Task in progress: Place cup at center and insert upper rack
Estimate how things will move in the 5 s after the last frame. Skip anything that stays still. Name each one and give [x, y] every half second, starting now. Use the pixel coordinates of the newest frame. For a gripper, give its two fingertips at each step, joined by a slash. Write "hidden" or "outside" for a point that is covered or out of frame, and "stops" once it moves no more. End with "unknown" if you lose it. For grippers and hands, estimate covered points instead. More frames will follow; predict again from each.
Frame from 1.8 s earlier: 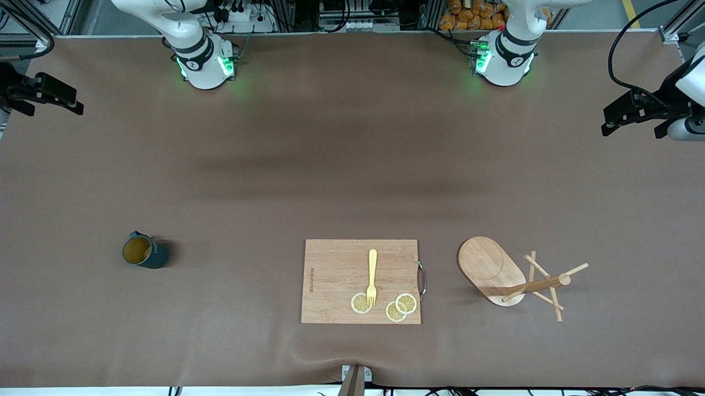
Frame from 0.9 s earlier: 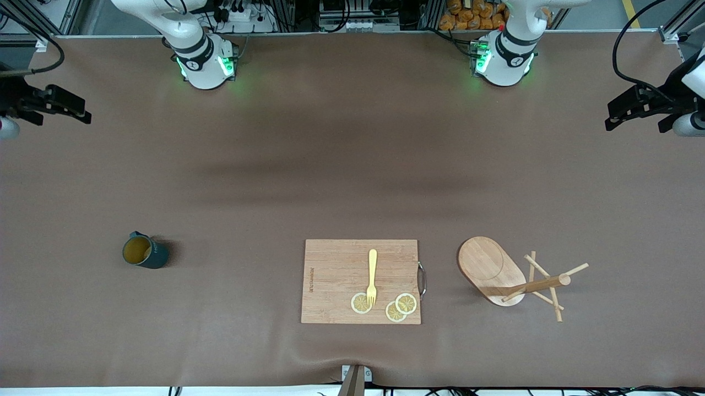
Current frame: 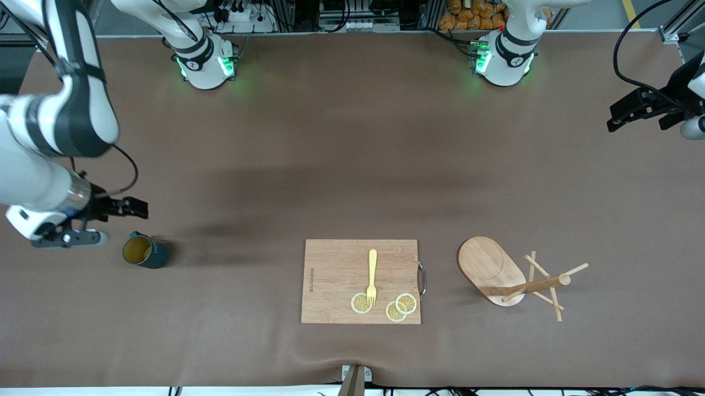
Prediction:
teal mug: [144, 251] [144, 251] [144, 251] [144, 251] [144, 251] [180, 252] [225, 253] [272, 218] [320, 181] [360, 150] [360, 151]
robot's right gripper: [107, 218]/[144, 215] [123, 243]/[157, 238] [132, 252]/[164, 247] [141, 254]/[168, 248] [151, 251]/[155, 250] [167, 256]/[169, 255] [228, 245]/[229, 244] [309, 206]/[310, 205] [355, 163]/[356, 162] [372, 136]/[373, 135] [368, 141]/[369, 140]

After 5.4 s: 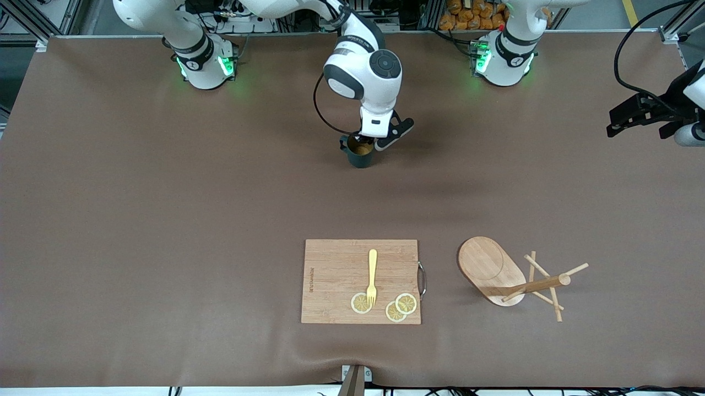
robot's left gripper: [610, 134]/[658, 135] [609, 135]/[657, 134] [601, 133]/[649, 133] [567, 128]/[613, 123] [476, 114]/[516, 97] [388, 118]/[419, 94] [350, 127]/[372, 101] [338, 139]/[354, 114] [337, 143]/[350, 120] [331, 153]/[344, 131] [337, 155]/[347, 135]
robot's right gripper: [369, 141]/[370, 140] [368, 149]/[374, 144] [367, 153]/[379, 144] [285, 161]/[320, 146] [87, 155]/[138, 150] [32, 162]/[75, 156] [30, 163]/[74, 157] [24, 169]/[70, 164] [27, 168]/[73, 163] [25, 158]/[72, 152] [31, 158]/[78, 151]

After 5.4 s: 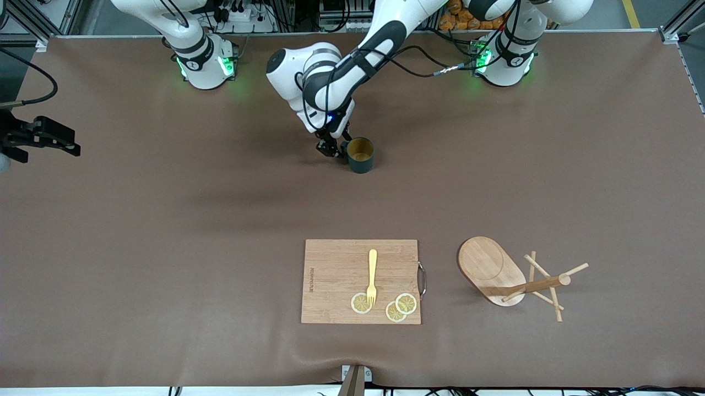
teal mug: [359, 155] [358, 156] [363, 157] [374, 160] [390, 164] [436, 180] [482, 197] [508, 213] [512, 229] [518, 243] [519, 248]
robot's left gripper: [340, 155]/[348, 138] [344, 151]/[346, 146] [340, 155]/[342, 149] [341, 149]/[342, 143] [372, 156]/[374, 148] [430, 179]/[432, 171] [505, 193]/[507, 184] [520, 207]/[521, 199] [531, 225]/[531, 217] [539, 239]/[537, 230] [540, 242]/[537, 234]

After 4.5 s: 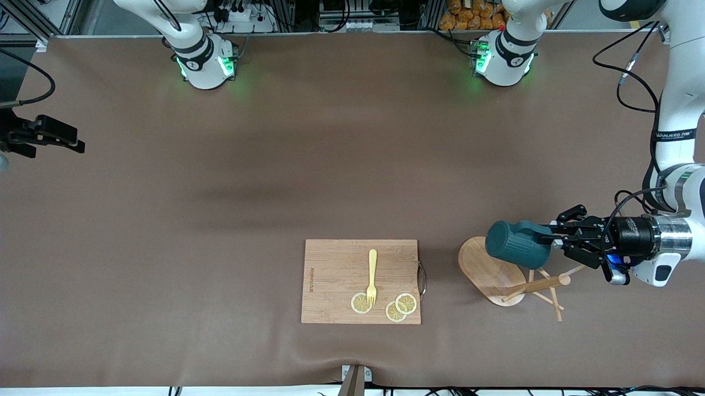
teal mug: [518, 243] [519, 248] [518, 252] [521, 254] [524, 256] [528, 259] [527, 259] stops
robot's left gripper: [539, 239]/[537, 230] [540, 242]/[537, 234] [538, 246]/[536, 238] [539, 249]/[537, 241] [543, 251]/[541, 243] [548, 253]/[545, 246] [547, 254]/[544, 246] [550, 259]/[543, 243] [564, 270]/[548, 235] [592, 263]/[572, 228] [607, 230]/[595, 200]
robot's right gripper: [37, 153]/[82, 148] [35, 153]/[80, 149] [33, 153]/[79, 149] [26, 152]/[72, 148] [25, 152]/[71, 148] [22, 152]/[69, 148] [21, 152]/[68, 148] [20, 152]/[68, 148] stops

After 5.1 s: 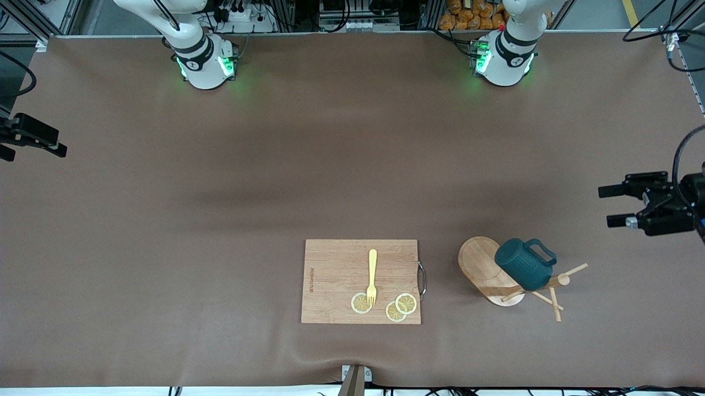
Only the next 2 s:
robot's left gripper: [607, 220]/[599, 193] [595, 186]/[608, 166] [596, 163]/[632, 154] [603, 153]/[645, 145] [607, 146]/[650, 141]

